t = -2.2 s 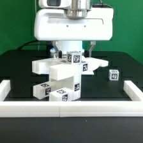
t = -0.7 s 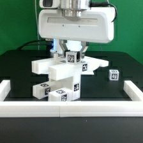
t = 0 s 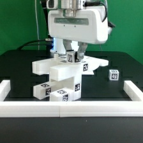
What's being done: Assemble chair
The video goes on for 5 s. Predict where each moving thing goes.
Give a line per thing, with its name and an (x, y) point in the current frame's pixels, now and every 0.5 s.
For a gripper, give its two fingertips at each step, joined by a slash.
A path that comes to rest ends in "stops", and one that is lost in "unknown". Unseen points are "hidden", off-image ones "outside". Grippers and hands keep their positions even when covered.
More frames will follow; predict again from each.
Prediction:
white chair assembly: (68, 76) (69, 76) (69, 76) (69, 76) (69, 76) (69, 76) (69, 76) (70, 76) (70, 76) (71, 75) (73, 75)
gripper: (71, 57)/(78, 58) (74, 57)/(77, 58) (71, 56)/(80, 59) (67, 56)/(87, 58) (64, 57)/(89, 58) (63, 57)/(88, 57) (70, 57)/(81, 57) (70, 57)/(81, 58) (71, 57)/(81, 58) (72, 57)/(80, 58) (74, 57)/(80, 58)

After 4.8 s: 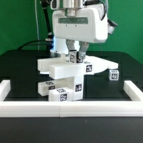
gripper: (74, 57)/(80, 58) (72, 56)/(82, 58) (85, 44)/(99, 44) (90, 43)/(105, 44) (112, 47)/(126, 49) (114, 47)/(128, 50) (118, 49)/(133, 51) (115, 50)/(135, 51) (113, 51)/(134, 51) (110, 56)/(130, 56) (110, 56)/(129, 56)

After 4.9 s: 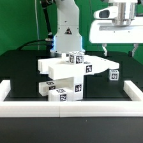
white tagged cube nut: (114, 75) (114, 75) (114, 75) (114, 75) (114, 75) (115, 74) (116, 71) (119, 64) (120, 48) (120, 47) (109, 43)
gripper: (110, 56)/(129, 56) (110, 61)/(129, 62) (108, 68)/(126, 69) (106, 71)/(124, 73) (105, 73)/(123, 74) (111, 74)/(119, 75) (112, 73)/(120, 74) (116, 62)/(124, 62) (116, 48)/(125, 48) (117, 47)/(125, 47) (97, 38)/(106, 38)

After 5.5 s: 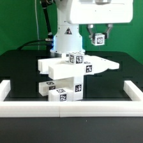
white tagged cube nut: (76, 58) (76, 58) (76, 58) (76, 58) (76, 58) (76, 58) (76, 58) (74, 58) stops
white tagged cube nut: (99, 40) (79, 41) (76, 42) (66, 46) (66, 47) (65, 47) (65, 48) (65, 50) (64, 51) stops
gripper: (93, 39)/(102, 39) (75, 40)/(84, 40) (75, 41)/(83, 41) (61, 45)/(70, 45) (61, 46)/(70, 45) (60, 47)/(69, 47) (60, 48)/(69, 47) (60, 50)/(69, 49) (59, 50)/(67, 50) stops

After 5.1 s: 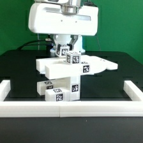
white chair assembly: (71, 75) (72, 75) (72, 75) (73, 75) (75, 75) stops
white tagged cube nut: (73, 58) (74, 58) (75, 58) stops
white tagged cube nut: (63, 51) (64, 51) (64, 51) (64, 51) (67, 51) stops
gripper: (59, 50)/(67, 50) (58, 50)/(68, 51) (58, 50)/(68, 51) (60, 50)/(69, 51) (62, 50)/(69, 51) (58, 49)/(76, 52) (56, 49)/(78, 51) (56, 50)/(78, 50) (56, 51)/(77, 50) (61, 51)/(71, 50) (61, 50)/(71, 51)

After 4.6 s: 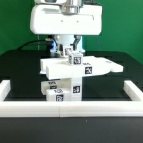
white tagged cube nut: (76, 59) (76, 59) (75, 59) (72, 59) (69, 59) stops
gripper: (61, 51)/(71, 50) (61, 50)/(71, 51) (62, 50)/(71, 51) (63, 50)/(72, 51) (60, 50)/(75, 52) (59, 49)/(81, 51) (57, 50)/(79, 50) (57, 50)/(76, 49) (59, 50)/(74, 49) (62, 50)/(71, 50) (62, 50)/(72, 50)

